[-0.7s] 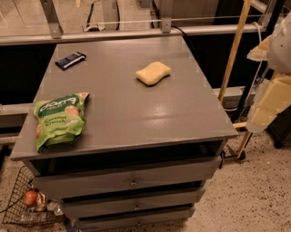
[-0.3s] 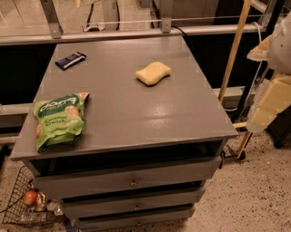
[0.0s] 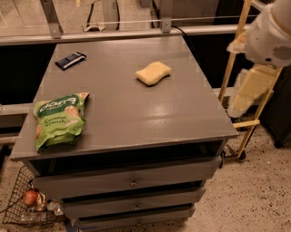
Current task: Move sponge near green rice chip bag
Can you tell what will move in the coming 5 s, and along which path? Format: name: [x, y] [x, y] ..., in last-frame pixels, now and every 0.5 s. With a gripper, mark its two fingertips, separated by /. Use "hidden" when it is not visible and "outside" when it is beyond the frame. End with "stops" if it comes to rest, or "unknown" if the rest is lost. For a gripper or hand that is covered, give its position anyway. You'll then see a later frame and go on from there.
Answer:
yellow sponge: [153, 73] [153, 73] [153, 73] [153, 73] [153, 73] [153, 74] [149, 72] [144, 66] [138, 65] [127, 68] [107, 77]
robot gripper: [232, 114]/[228, 49] [197, 95]/[196, 42] [176, 87]/[180, 43] [163, 86]/[173, 48] [157, 88]/[166, 54] [152, 89]/[157, 64] [149, 85]/[149, 68] [147, 79]/[144, 64] [143, 78]/[138, 62] [133, 82]/[128, 64] [115, 91]/[108, 72]

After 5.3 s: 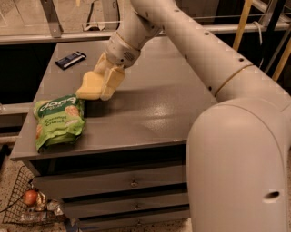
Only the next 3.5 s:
yellow sponge: [94, 86] [89, 90] [87, 92] [86, 92] [85, 92] [86, 93] [87, 94] [88, 94]
robot gripper: [104, 98]/[95, 79] [101, 102]/[90, 83] [99, 104]/[87, 81] [98, 105]/[84, 77] [97, 105]/[82, 73] [107, 111]/[95, 73] [117, 116]/[108, 73] [123, 120]/[116, 72]

